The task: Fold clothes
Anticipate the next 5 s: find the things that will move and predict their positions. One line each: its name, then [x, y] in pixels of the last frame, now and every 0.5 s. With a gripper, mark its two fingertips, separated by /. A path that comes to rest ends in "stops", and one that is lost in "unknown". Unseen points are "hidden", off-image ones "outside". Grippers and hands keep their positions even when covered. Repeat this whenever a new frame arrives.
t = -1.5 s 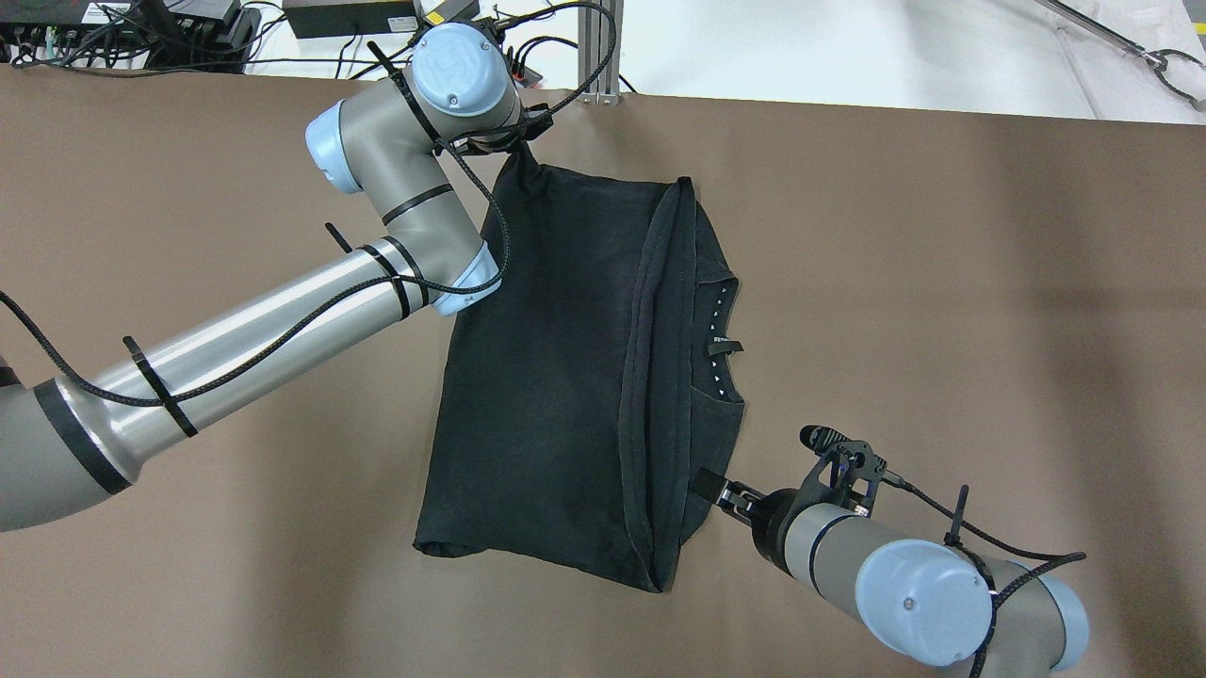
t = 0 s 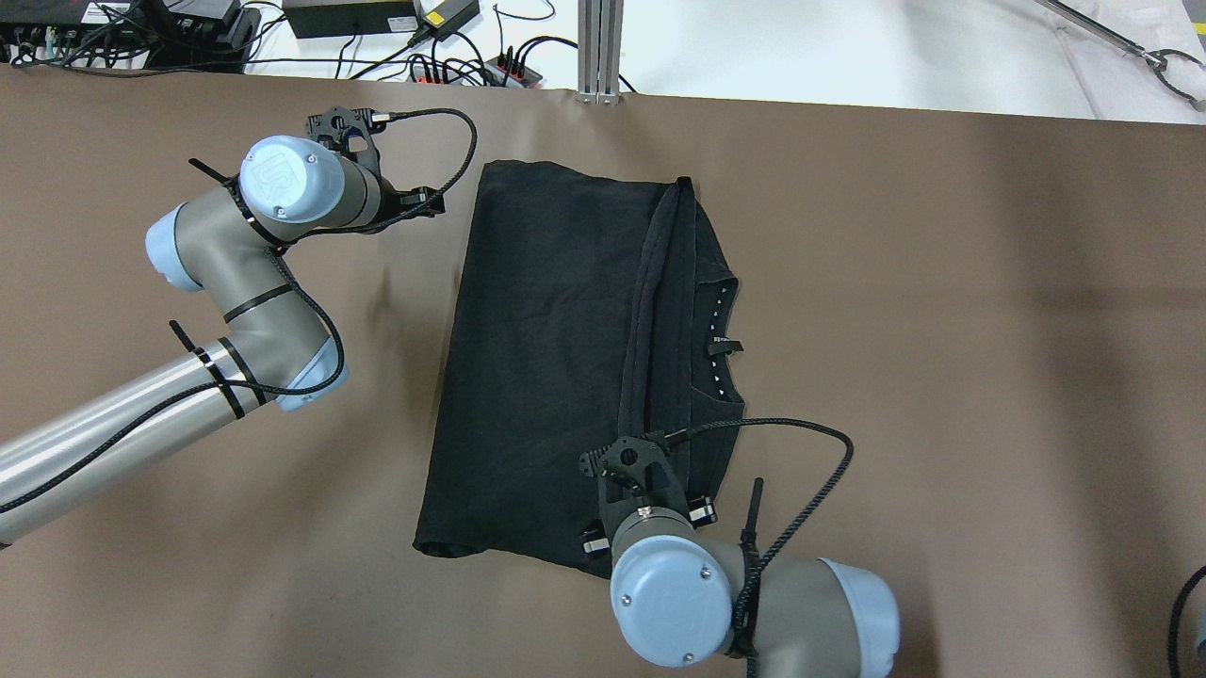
black T-shirt: [579, 373] [579, 373] [579, 373] [584, 377] [589, 380] [594, 384] [598, 388] [602, 391] [603, 392] [611, 391] [640, 390]
robot's right gripper: [624, 517]/[662, 505] [609, 517]/[640, 506] [620, 521]/[646, 512] [631, 523]/[638, 521] [674, 531]/[674, 531] [718, 540]/[718, 539] [726, 518]/[761, 502] [698, 451]/[762, 423] [678, 439]/[739, 414] [689, 423]/[748, 398] [743, 401]/[798, 372]

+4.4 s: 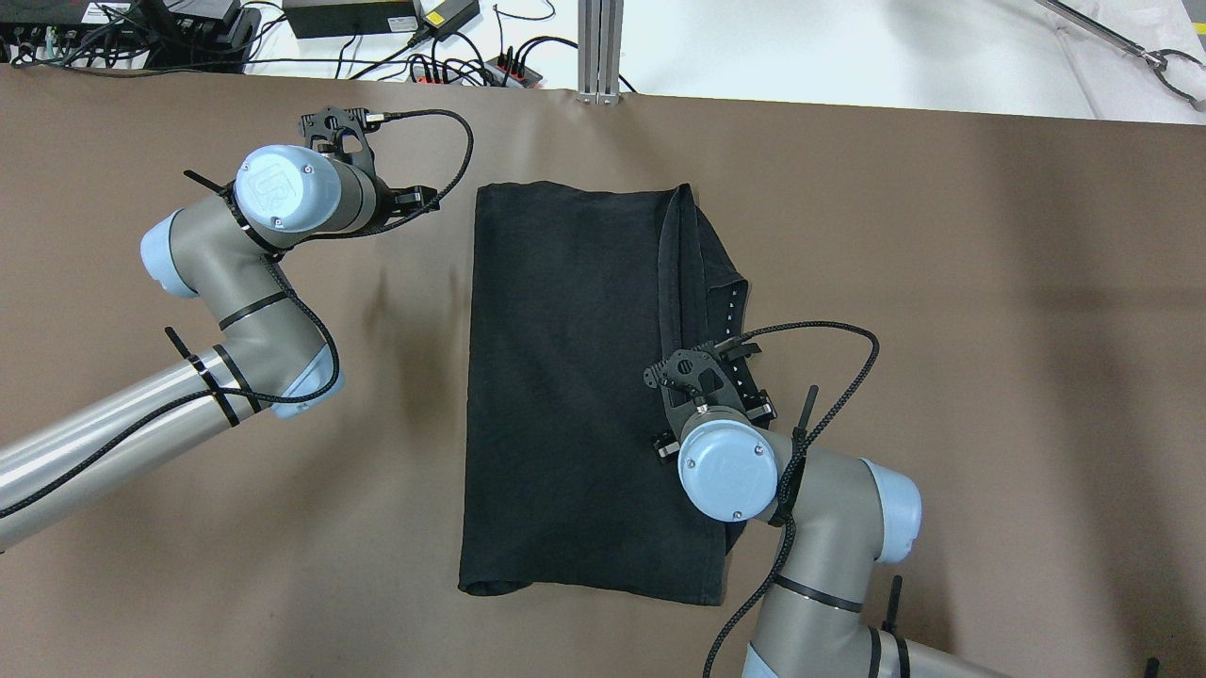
black T-shirt: [603, 392] [638, 390] [650, 390] stops
robot's right gripper: [683, 430]/[743, 405] [734, 406]/[789, 378] [772, 374]/[827, 344] [749, 327]/[805, 297] [682, 290]/[740, 269] [724, 284]/[778, 259] [765, 269]/[819, 245] [745, 303]/[807, 298] [757, 400]/[819, 422] [770, 483]/[825, 512] [770, 510]/[815, 532]

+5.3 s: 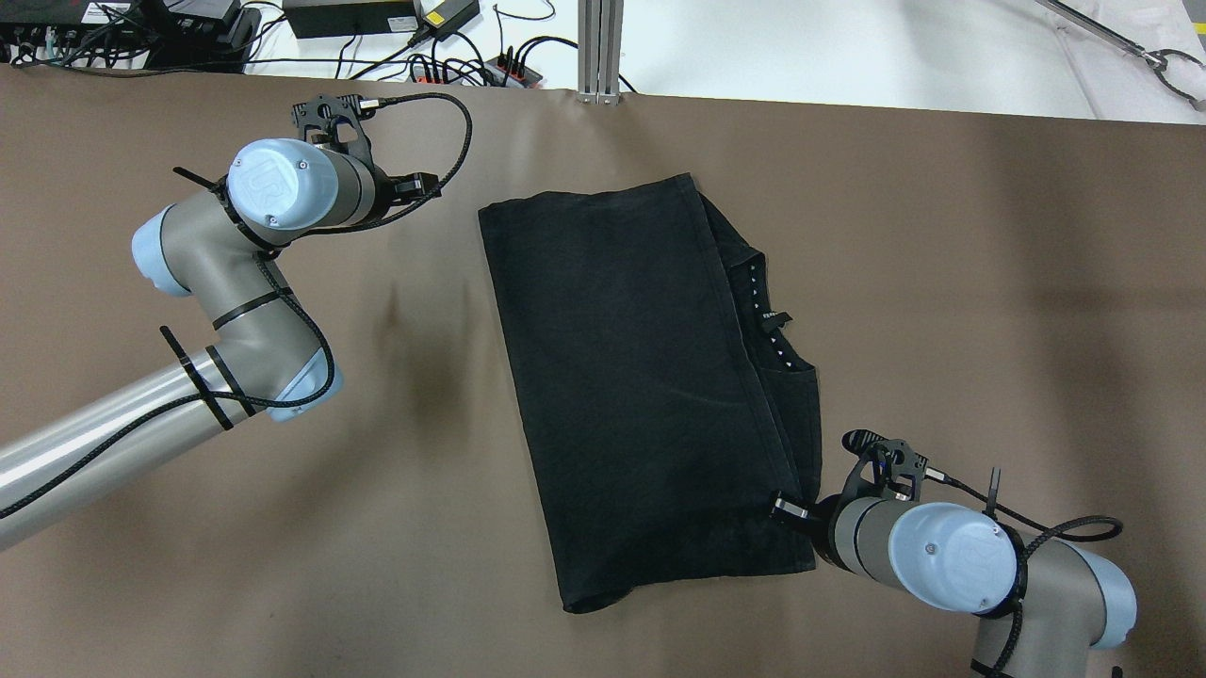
black T-shirt: [652, 390] [652, 390] [652, 390] [651, 391] [642, 400] [637, 408] [637, 415] stops
robot's left gripper: [364, 204]/[427, 193] [366, 202]/[428, 190] [366, 202]/[428, 191] [366, 203]/[428, 191] [378, 232]/[442, 217] [401, 360]/[466, 332] [453, 550]/[514, 517] [481, 626]/[523, 604] [479, 629]/[516, 609] [482, 623]/[509, 609] [500, 599]/[501, 599]
robot's right gripper: [776, 511]/[816, 530] [786, 514]/[805, 523] [794, 513]/[796, 514] [789, 510]/[790, 511] [758, 530]/[760, 531] [739, 570]/[740, 571] [748, 583]/[749, 584] stops

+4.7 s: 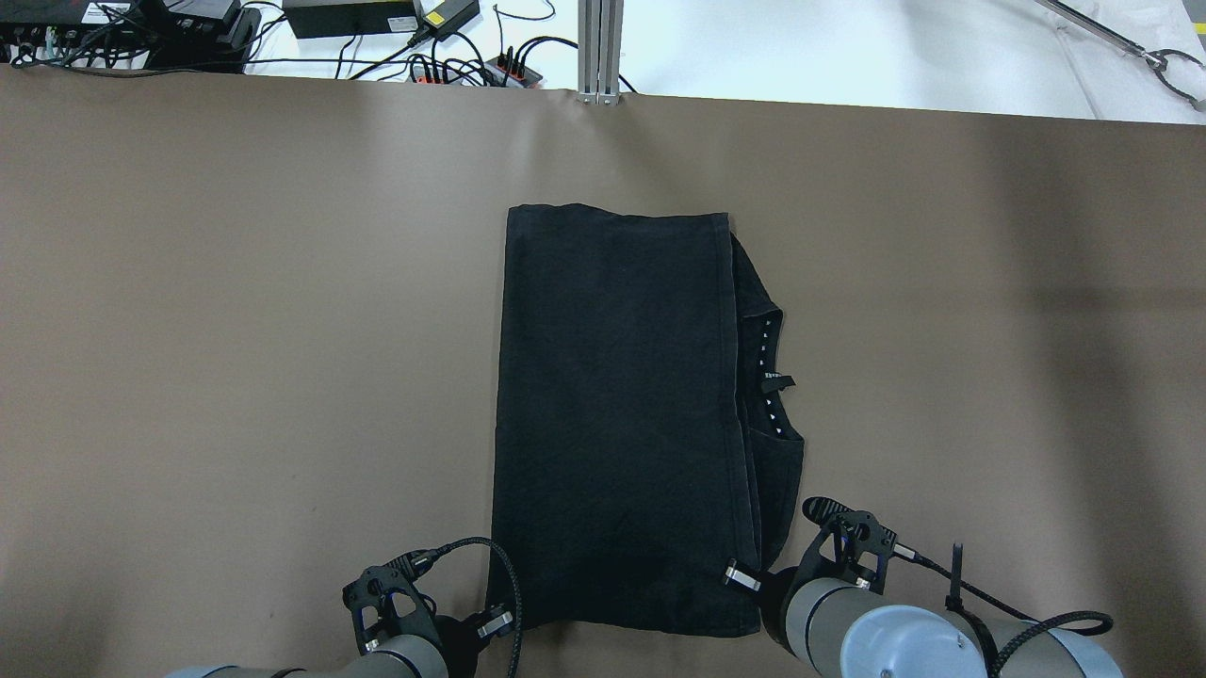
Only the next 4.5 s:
black T-shirt: [637, 422] [639, 415] [635, 350] [638, 327] [635, 304] [637, 281] stops
robot's left gripper: [494, 612]/[499, 609] [500, 569]/[501, 569] [496, 401]/[496, 401] [510, 261]/[511, 260] [511, 204]/[512, 203] [495, 170]/[517, 154] [481, 167]/[533, 133] [376, 99]/[443, 98] [96, 25]/[173, 63] outside
robot's right gripper: [750, 582]/[752, 583] [747, 572]/[748, 573] [761, 437]/[762, 438] [750, 315]/[752, 316] [726, 241]/[727, 241] [715, 179]/[740, 188] [708, 150]/[767, 168] [800, 160]/[860, 151] [985, 160]/[1046, 129] [1159, 170]/outside

